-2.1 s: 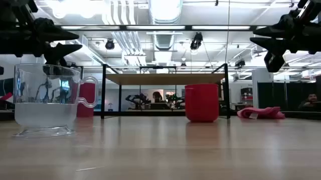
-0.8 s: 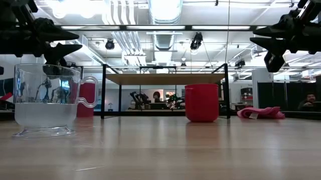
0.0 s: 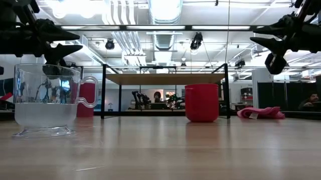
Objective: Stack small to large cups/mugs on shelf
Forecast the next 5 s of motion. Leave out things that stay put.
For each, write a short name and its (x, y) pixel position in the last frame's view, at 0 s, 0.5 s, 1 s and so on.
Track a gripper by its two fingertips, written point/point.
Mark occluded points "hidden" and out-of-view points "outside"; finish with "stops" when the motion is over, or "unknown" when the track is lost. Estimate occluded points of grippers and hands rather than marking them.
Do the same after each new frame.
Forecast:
clear glass mug: (53, 100) (53, 100) (53, 100) (53, 100) (53, 100) (53, 100) (53, 100) (80, 72) (107, 49) (126, 50) (127, 59)
robot's left gripper: (81, 47)/(78, 39) (72, 6)/outside outside outside (74, 16)/(71, 5) (64, 63)/(61, 58) (68, 83)/(65, 80) (69, 71)/(69, 71) (114, 35)/(114, 35) (118, 44)/(118, 44) (120, 55)/(120, 55)
robot's right gripper: (253, 33)/(251, 38) (260, 3)/(257, 8) outside outside (205, 2)/(205, 6) (202, 4)/(203, 7) (205, 1)/(205, 5) stops

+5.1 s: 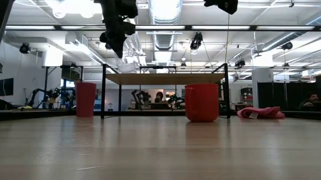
red mug: (202, 102) (202, 102) (202, 102) (202, 102) (202, 102) (202, 102) (202, 102) (202, 102) (198, 88) (180, 28) (168, 30)
robot's left gripper: (119, 55)/(119, 55) (120, 55)/(120, 55) (122, 55)/(123, 55) (128, 30)/(130, 29) (114, 14)/(116, 12) (112, 11)/(114, 8) (110, 7)/(112, 5) stops
robot's right gripper: (204, 1)/(205, 5) (204, 1)/(205, 5) (204, 1)/(205, 5) (204, 2)/(205, 6) (209, 6)/(209, 10) (203, 54)/(202, 59) (202, 80)/(201, 82) (206, 91)/(205, 92) (203, 85)/(203, 85) (178, 9)/(178, 9) (167, 24)/(167, 24)

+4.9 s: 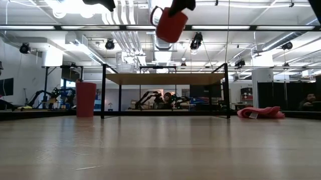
red mug: (171, 24) (162, 47) (162, 57) (165, 58) (165, 60) stops
robot's left gripper: (111, 7)/(113, 5) (111, 7)/(113, 5) (111, 8)/(112, 5) (111, 8)/(112, 5) (111, 8)/(112, 5) (111, 8)/(112, 6) (99, 17)/(101, 15) (78, 50)/(80, 50) (81, 66)/(82, 67) (84, 70)/(85, 70) (84, 84)/(86, 84)
robot's right gripper: (169, 17)/(169, 17) (157, 45)/(157, 45) (159, 49)/(159, 49) (163, 52)/(163, 52) (163, 52)/(164, 52) (160, 50)/(161, 51) (169, 4)/(170, 6) outside outside outside/(188, 0) outside

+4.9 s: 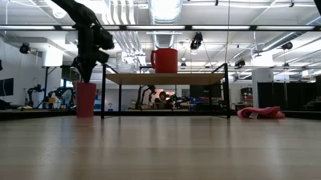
tall pink cup: (86, 100) (82, 100) (69, 76) (105, 56) (154, 64) (166, 77) (172, 84) (173, 87) (172, 92) stops
robot's left gripper: (85, 81)/(86, 81) (83, 86)/(83, 86) (68, 61)/(68, 61) (97, 35)/(97, 35) (163, 36)/(163, 36) (174, 56)/(174, 56) (173, 60)/(173, 60) (173, 66)/(173, 66) (176, 66)/(176, 64) (179, 52)/(180, 48) outside
robot's right gripper: outside outside outside outside outside outside outside outside outside outside (215, 4)/(214, 6)

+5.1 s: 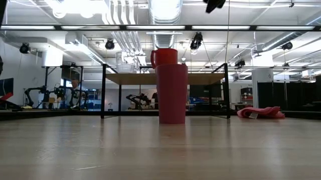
tall pink cup: (172, 93) (172, 93) (171, 94) (169, 94) (173, 86) (183, 68) (193, 49) (201, 40) (204, 47) (203, 52) (202, 56)
robot's right gripper: (209, 10)/(208, 12) (192, 42)/(191, 44) (183, 65)/(182, 67) (176, 50)/(175, 52) (175, 64)/(174, 65) (172, 76)/(171, 76) (197, 51)/(197, 51) (198, 19)/(198, 19) (200, 34)/(200, 34) (198, 39)/(198, 39) (197, 42)/(197, 42)

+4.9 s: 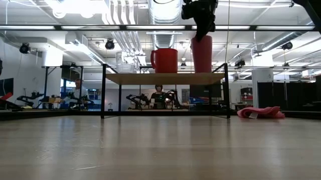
robot's left gripper: outside outside outside outside outside outside outside outside outside outside (77, 2)/outside
robot's right gripper: (197, 42)/(197, 42) (198, 44)/(198, 44) (197, 46)/(197, 46) (199, 46)/(199, 46) (199, 47)/(199, 48) (203, 36)/(204, 38) outside outside outside outside outside

